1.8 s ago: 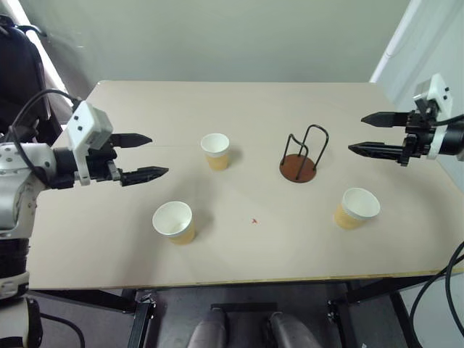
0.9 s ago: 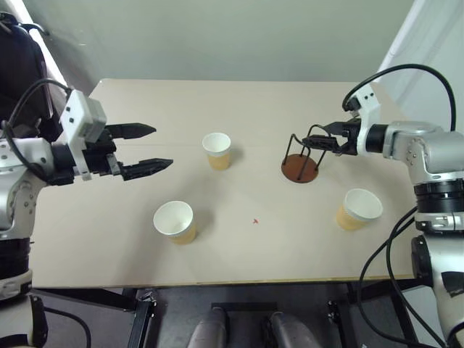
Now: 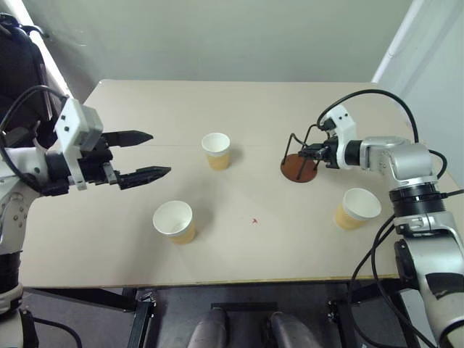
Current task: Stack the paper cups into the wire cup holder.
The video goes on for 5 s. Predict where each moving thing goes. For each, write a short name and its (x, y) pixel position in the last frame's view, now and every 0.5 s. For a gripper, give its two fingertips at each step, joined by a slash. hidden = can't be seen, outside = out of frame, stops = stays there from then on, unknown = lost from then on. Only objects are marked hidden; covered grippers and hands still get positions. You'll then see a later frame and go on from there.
wire cup holder with wooden base: (303, 157) (264, 184) (262, 196) (259, 207) (258, 214) stops
yellow and white paper cup: (357, 209) (357, 209) (358, 209) (359, 210) (357, 210) (356, 210) (358, 210) (329, 173) (287, 164) (268, 184) (261, 200)
left gripper: (154, 137)/(171, 168) (152, 134)/(170, 165) (158, 131)/(175, 163) (164, 127)/(180, 161) (184, 138)/(193, 175) (207, 160)/(209, 200) (203, 162)/(207, 202) (196, 162)/(201, 201) (193, 164)/(200, 202) (189, 175)/(193, 214) (182, 192)/(182, 232)
right gripper: (303, 149)/(298, 154) (275, 181)/(273, 187) (276, 180)/(279, 198) (278, 178)/(286, 209) (310, 182)/(317, 220) (353, 196)/(354, 232) (349, 208)/(348, 230) (335, 172)/(326, 185) (301, 163)/(293, 177) (302, 166)/(301, 187) (330, 153)/(337, 186)

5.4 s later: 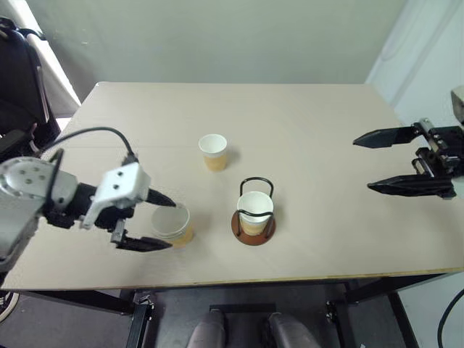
wire cup holder with wooden base: (254, 214) (257, 214) (260, 214) (262, 214) (263, 214) (265, 214) (264, 214) (270, 215) stops
yellow and white paper cup: (255, 212) (258, 212) (261, 212) (263, 213) (265, 213) (267, 213) (266, 213) (271, 214) stops
yellow and white paper cup: (173, 223) (192, 191) (215, 151) (244, 147) (267, 181) (269, 198) (268, 206) (273, 207) stops
yellow and white paper cup: (214, 152) (217, 152) (220, 152) (223, 152) hidden (227, 150) (225, 151) (230, 151) (232, 152) (233, 153) (273, 136)
left gripper: (176, 205)/(173, 246) (192, 186)/(192, 217) (213, 151)/(218, 171) (241, 150)/(247, 163) (264, 186)/(266, 198) (270, 197)/(264, 210) (262, 132)/(258, 165) (241, 136)/(242, 166) (237, 147)/(239, 166) (238, 155)/(240, 163) (269, 137)/(272, 149)
right gripper: (352, 144)/(367, 186) (350, 150)/(362, 193) (353, 152)/(361, 195) (358, 153)/(363, 196) (364, 155)/(366, 199) (365, 158)/(366, 202) (365, 155)/(366, 199) (364, 156)/(364, 199) (366, 158)/(366, 202) (369, 161)/(368, 205) (371, 157)/(369, 201)

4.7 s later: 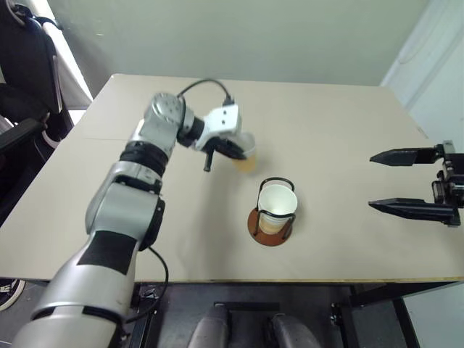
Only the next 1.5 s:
yellow and white paper cup: (243, 152) (281, 141) (275, 182) (277, 201)
left gripper: (244, 152)/(246, 159) (276, 142)/(278, 154) (272, 180)/(269, 193) (280, 183)/(265, 206)

